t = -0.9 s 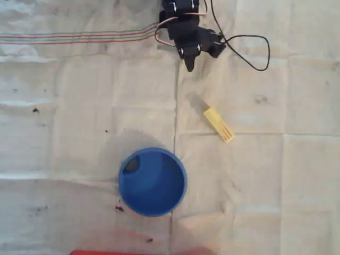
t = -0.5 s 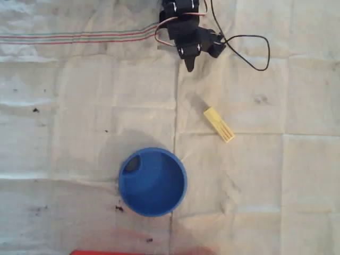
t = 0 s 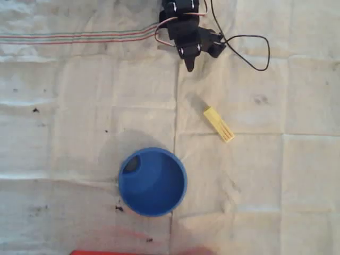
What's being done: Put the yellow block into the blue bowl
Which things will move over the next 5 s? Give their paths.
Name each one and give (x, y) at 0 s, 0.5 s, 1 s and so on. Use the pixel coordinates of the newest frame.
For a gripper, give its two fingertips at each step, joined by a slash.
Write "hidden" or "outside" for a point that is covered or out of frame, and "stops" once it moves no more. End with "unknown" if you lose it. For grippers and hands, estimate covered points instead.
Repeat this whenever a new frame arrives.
gripper: (189, 70)/(189, 70) (189, 70)/(189, 70) (192, 72)/(192, 72) (215, 93)/(215, 93) (221, 111)/(221, 111) (221, 115)/(222, 114) (219, 119)/(237, 111) (211, 129)/(231, 122) (210, 127)/(229, 121) (209, 127)/(228, 120) (208, 125)/(217, 122)

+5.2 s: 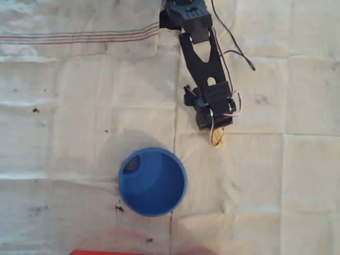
yellow block: (215, 127) (212, 141) (180, 159) (160, 177) (154, 182) (159, 182) stops
gripper: (208, 125)/(212, 124) (214, 133)/(218, 133) (172, 149)/(177, 150) (164, 170)/(168, 172) (155, 177)/(162, 181) (158, 168)/(164, 171) (167, 135)/(167, 135) (206, 90)/(206, 90) (208, 58)/(208, 58) (202, 66)/(202, 66) (196, 67)/(196, 67)

